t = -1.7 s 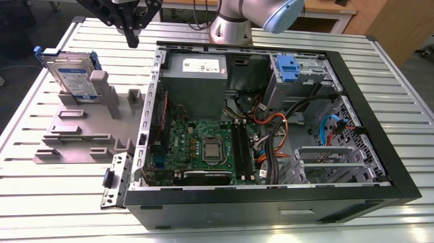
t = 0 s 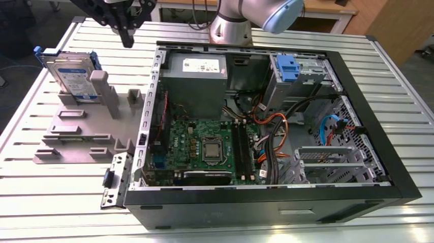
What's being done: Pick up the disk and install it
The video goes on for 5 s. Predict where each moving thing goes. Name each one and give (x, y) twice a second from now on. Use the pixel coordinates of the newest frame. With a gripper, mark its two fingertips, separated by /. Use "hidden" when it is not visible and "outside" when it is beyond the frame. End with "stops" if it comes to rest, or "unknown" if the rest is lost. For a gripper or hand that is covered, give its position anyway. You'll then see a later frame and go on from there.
gripper: (132, 45)/(132, 45) (128, 45)/(128, 45) (124, 45)/(124, 45) (120, 45)/(120, 45) (116, 45)/(115, 45) (111, 44)/(111, 44) (107, 43)/(107, 43) (101, 42)/(100, 42) (95, 40)/(95, 40) (92, 39)/(92, 39) (88, 38)/(88, 38)

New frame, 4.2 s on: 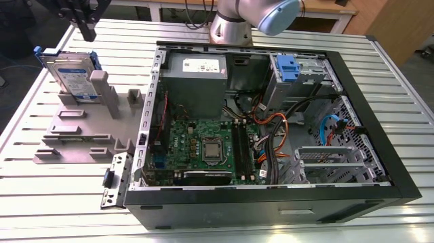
gripper: (94, 39)/(94, 39) (91, 38)/(90, 38) (87, 37)/(86, 37) (83, 36)/(83, 36) (80, 35)/(80, 35) (77, 35)/(77, 35) (74, 33)/(73, 33) (70, 32)/(70, 32) (67, 31)/(67, 31) (62, 30)/(62, 30) (58, 29)/(57, 29)

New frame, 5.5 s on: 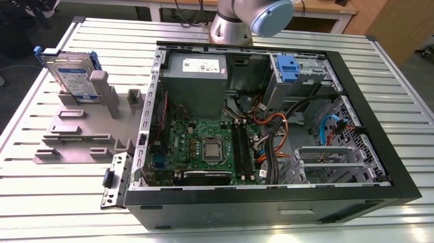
gripper: (53, 28)/(53, 28) (48, 28)/(47, 28) (42, 27)/(42, 27) stops

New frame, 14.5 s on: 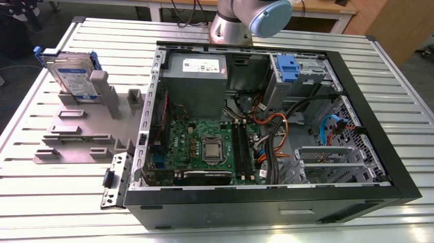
gripper: (40, 30)/(39, 31) (40, 31)/(40, 31) (40, 31)/(40, 32) (41, 32)/(40, 32) (41, 33)/(41, 33) (41, 34)/(41, 34) (42, 34)/(41, 34) (45, 32)/(39, 37) (48, 31)/(37, 42) (51, 31)/(36, 48) (52, 36)/(38, 52)

